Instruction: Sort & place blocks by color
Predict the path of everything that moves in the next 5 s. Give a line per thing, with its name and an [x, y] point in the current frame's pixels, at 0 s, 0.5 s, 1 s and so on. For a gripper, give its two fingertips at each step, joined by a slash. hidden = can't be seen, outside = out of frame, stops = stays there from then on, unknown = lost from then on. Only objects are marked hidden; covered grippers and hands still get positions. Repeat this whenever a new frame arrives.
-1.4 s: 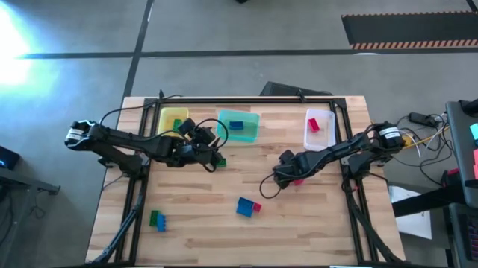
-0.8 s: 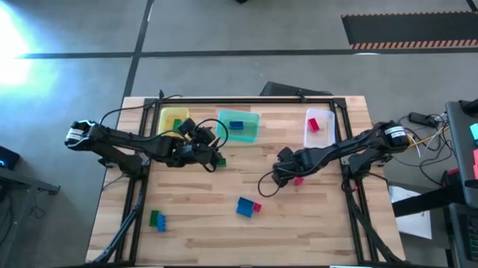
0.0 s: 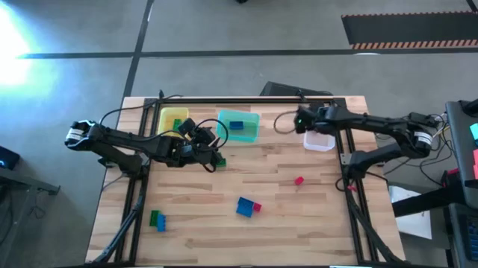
wide blue block: [246, 203] [246, 203] [246, 203] [246, 203] [246, 203] [246, 203] [246, 203] [246, 203] [243, 198] [242, 194] [242, 193]
robot's left gripper: [212, 128]/[219, 137] [212, 128]/[219, 137] [212, 128]/[219, 137] [212, 128]/[219, 137] [212, 130]/[219, 139] [218, 147]/[224, 156] [237, 184]/[239, 194] [251, 197]/[250, 207] [246, 186]/[247, 196] [243, 187]/[244, 197] [241, 189]/[241, 199]
robot's right gripper: [311, 121]/[317, 120] [313, 120]/[319, 120] [309, 121]/[317, 120] [306, 113]/[316, 112] [295, 125]/[303, 120] [280, 154]/[285, 145] [268, 167]/[270, 156] [267, 171]/[269, 159] stops

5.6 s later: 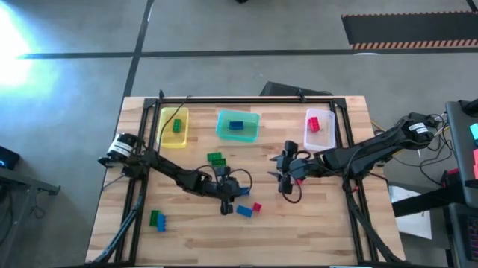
wide blue block: [243, 191] [244, 185] [245, 179] [246, 173] [247, 170] [249, 162] [251, 144] hidden [249, 127] stops
robot's left gripper: [240, 189]/[240, 194] [245, 176]/[246, 182] [242, 168]/[243, 174] [244, 170]/[244, 177] [244, 169]/[245, 179] [238, 157]/[242, 171] [215, 132]/[224, 144] [205, 129]/[213, 141] [206, 129]/[214, 141] [206, 130]/[214, 142] [210, 133]/[218, 145]
robot's right gripper: [268, 172]/[270, 161] [264, 175]/[264, 163] [261, 177]/[261, 161] [246, 176]/[247, 161] [245, 175]/[246, 167] [246, 163]/[247, 156] [241, 135]/[243, 128] [243, 123]/[244, 118] [244, 123]/[246, 116] [247, 121]/[249, 115] [257, 140]/[258, 136]

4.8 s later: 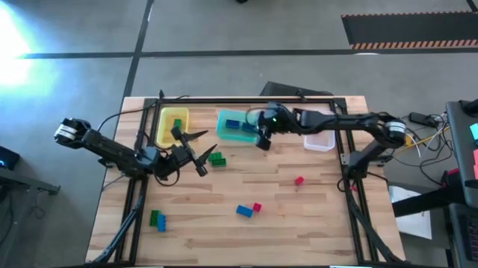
robot's left gripper: [209, 132]/[216, 144] [212, 134]/[220, 146] [216, 139]/[222, 150] [216, 152]/[222, 161] [220, 160]/[224, 171] [219, 163]/[221, 171] [219, 163]/[219, 163] [224, 167]/[224, 167] [222, 165]/[224, 173] stops
robot's right gripper: [253, 128]/[254, 123] [263, 156]/[263, 153] [269, 169]/[268, 166] stops

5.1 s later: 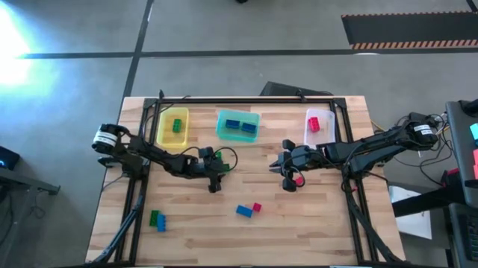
green block: [223, 168] [226, 166] [211, 143] hidden hidden hidden hidden hidden hidden [170, 128] [170, 128]
robot's left gripper: [223, 164]/[225, 174] [226, 167]/[227, 172] [216, 143]/[219, 148] [175, 120]/[181, 121] [170, 122]/[176, 123] [166, 123]/[172, 124] [164, 122]/[173, 123] [173, 125]/[181, 127] [187, 132]/[195, 136] [210, 157]/[214, 165] [231, 181]/[232, 190]
robot's right gripper: [269, 170]/[269, 167] [269, 170]/[269, 167] [269, 170]/[269, 167] [269, 170]/[269, 167] [269, 170]/[269, 167] [269, 170]/[269, 167] [269, 170]/[269, 167] [269, 170]/[269, 167] [269, 170]/[269, 167] [269, 170]/[269, 167] [267, 181]/[267, 178]

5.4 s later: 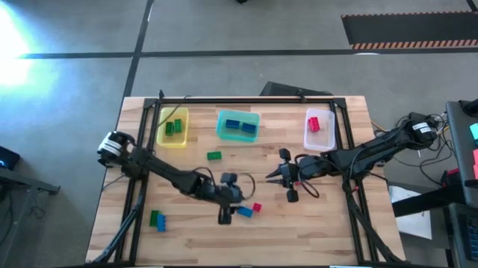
light blue block: [244, 211] [244, 211] [244, 211] [245, 210] [245, 209] [242, 200] [242, 173] [239, 137] [236, 127] [236, 131] [236, 135]
robot's left gripper: [244, 199]/[243, 208] [245, 210]/[244, 219] [247, 206]/[244, 219] [249, 205]/[247, 217] [248, 207]/[247, 214] [244, 199]/[243, 206] [246, 168]/[245, 174] [243, 132]/[242, 138] [237, 121]/[237, 127] stops

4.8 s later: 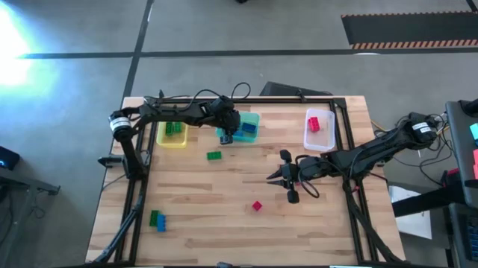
robot's left gripper: [237, 122]/[237, 129] [236, 121]/[237, 129] [239, 151]/[240, 160] [232, 174]/[234, 183] [232, 174]/[233, 183] [230, 173]/[232, 182] [229, 172]/[231, 181] stops
robot's right gripper: [267, 183]/[267, 180] [267, 183]/[267, 180] [267, 183]/[267, 180] [278, 195]/[278, 192] [308, 192]/[309, 190] [307, 186]/[312, 180] [296, 187]/[304, 179] [294, 189]/[302, 180] [295, 186]/[300, 182] [294, 180]/[298, 176] [294, 147]/[299, 142]

